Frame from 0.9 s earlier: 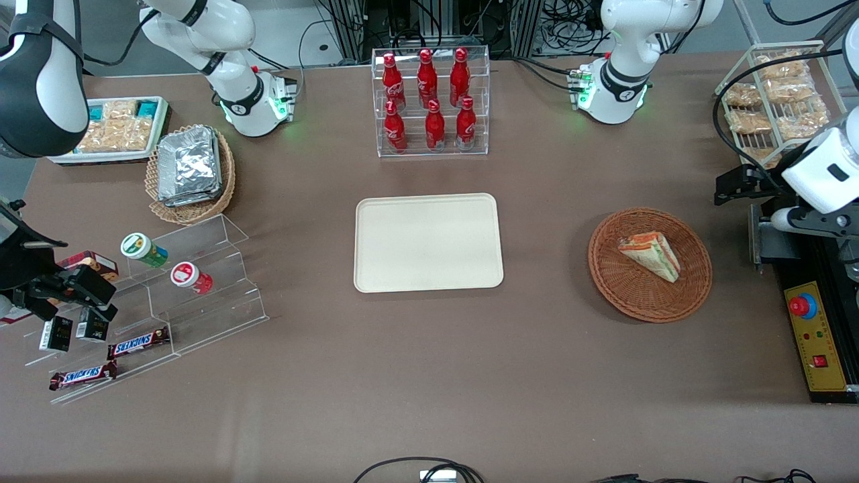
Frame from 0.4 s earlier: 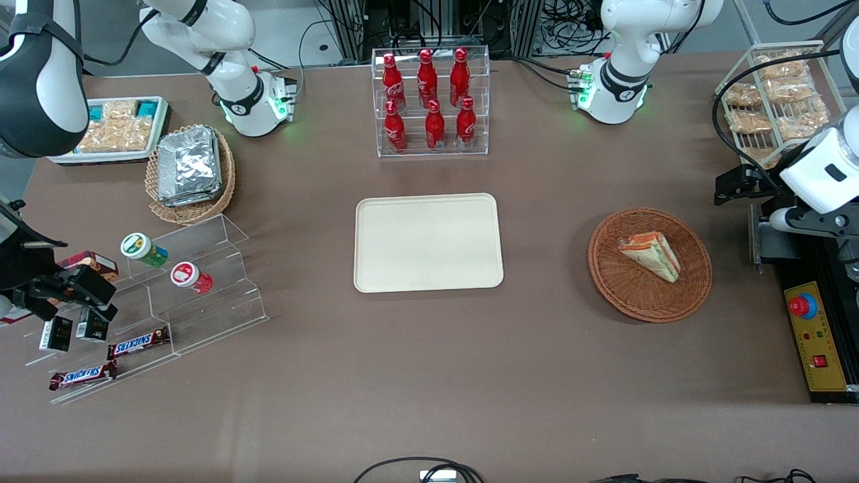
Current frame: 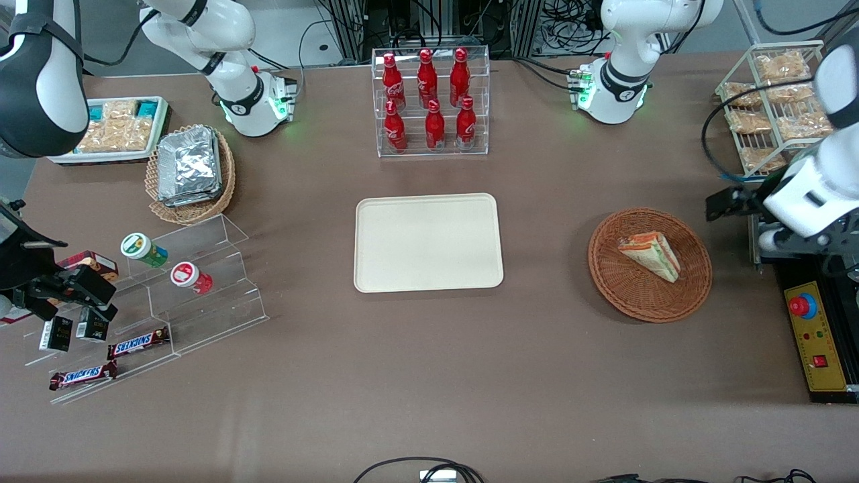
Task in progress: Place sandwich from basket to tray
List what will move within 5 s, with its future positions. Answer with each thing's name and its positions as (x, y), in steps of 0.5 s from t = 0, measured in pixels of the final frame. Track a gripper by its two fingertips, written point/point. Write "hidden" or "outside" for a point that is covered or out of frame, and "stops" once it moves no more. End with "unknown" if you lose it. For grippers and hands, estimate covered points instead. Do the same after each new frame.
wrapped triangular sandwich: (651, 255) (651, 255) (651, 255) (651, 255) (651, 255) (651, 255) (655, 254) (646, 252) (606, 251) (546, 237) (495, 225)
gripper: (711, 216)/(764, 218) (683, 235)/(726, 229) (665, 243)/(700, 228) (654, 256)/(683, 237) (641, 256)/(668, 237) (640, 257)/(663, 239) (644, 255)/(654, 247) (656, 243)/(663, 239) (603, 236)/(612, 235) (533, 215)/(541, 216) (490, 205)/(498, 207)

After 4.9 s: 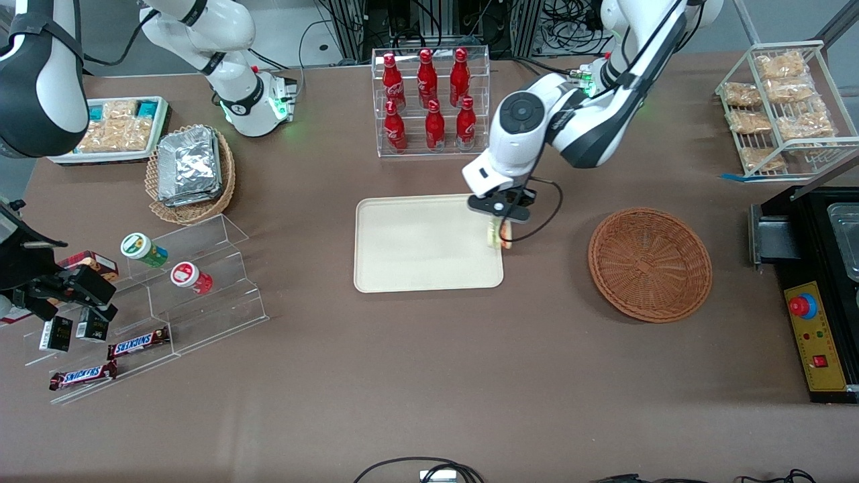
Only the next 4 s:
wrapped triangular sandwich: (499, 225) (473, 221) (472, 226) (467, 225) stops
gripper: (496, 207)/(503, 209) (470, 202)/(478, 204) (469, 215)/(476, 217) (462, 216)/(468, 218) (450, 216)/(480, 222) (449, 238)/(486, 240) (508, 273)/(547, 265) (569, 283)/(611, 270) (632, 258)/(681, 251)

